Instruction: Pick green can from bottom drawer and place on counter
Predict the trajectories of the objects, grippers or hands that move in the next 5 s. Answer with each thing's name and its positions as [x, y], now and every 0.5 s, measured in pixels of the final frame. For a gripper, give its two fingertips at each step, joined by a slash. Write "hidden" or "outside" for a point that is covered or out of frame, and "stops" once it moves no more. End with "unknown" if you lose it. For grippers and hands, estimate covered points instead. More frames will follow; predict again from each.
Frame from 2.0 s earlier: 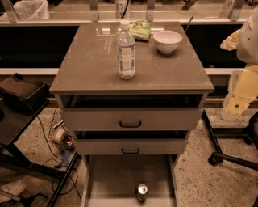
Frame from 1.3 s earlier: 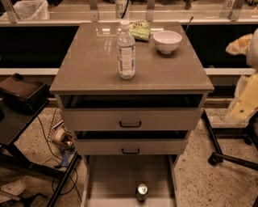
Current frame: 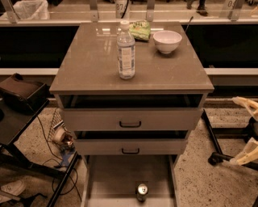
robot gripper: [233, 99]/[231, 162] [225, 104]/[222, 165] [209, 117]/[206, 173] [190, 134]/[189, 185] [175, 148]/[175, 196] [172, 152]/[171, 196] [170, 152]/[169, 196] [164, 154]/[167, 194] [163, 158]/[168, 197] [162, 159]/[167, 198] [158, 162]/[163, 199]

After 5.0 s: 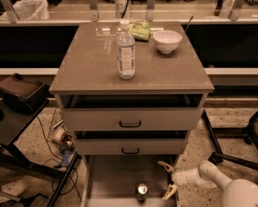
robot gripper: [158, 162]/[163, 199] [155, 165]/[161, 202] [151, 169]/[158, 205] [147, 171]/[156, 205] [144, 173]/[155, 205] [142, 174]/[152, 205] [140, 175]/[149, 205] [139, 179]/[146, 204] [137, 183]/[142, 201] [136, 186]/[139, 199] [138, 185]/[141, 199]

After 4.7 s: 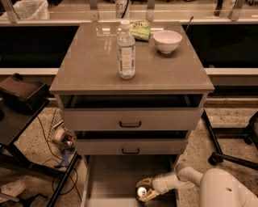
green can: [141, 194] [144, 192] [152, 190] [159, 187] [167, 184] [162, 180] [154, 173] [147, 163] [145, 148] [144, 131] [134, 117]
robot gripper: [136, 186]/[139, 199] [139, 184]/[142, 198] [146, 181]/[151, 197] [154, 177]/[160, 194] [162, 174]/[170, 192] [157, 169]/[163, 187] [149, 160]/[152, 177] [142, 146]/[140, 164] [139, 130]/[136, 147] [138, 112]/[133, 128] [130, 97]/[124, 111]

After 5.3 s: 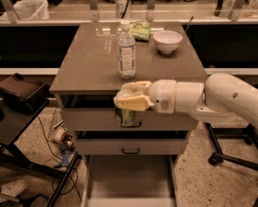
green can: [125, 108] [111, 87] [96, 70] [78, 59] [72, 55] [64, 52] [64, 55] [67, 58] [69, 60] [70, 62] [71, 63]
robot gripper: [122, 87]/[114, 100] [110, 64]/[100, 75] [95, 43]/[82, 53] [78, 33]/[63, 40] [71, 30]/[56, 35] [59, 28]/[45, 32] [58, 32]/[44, 37] [61, 38]/[48, 42] [63, 41]/[49, 45] [64, 42]/[51, 47] [64, 44]/[52, 48]

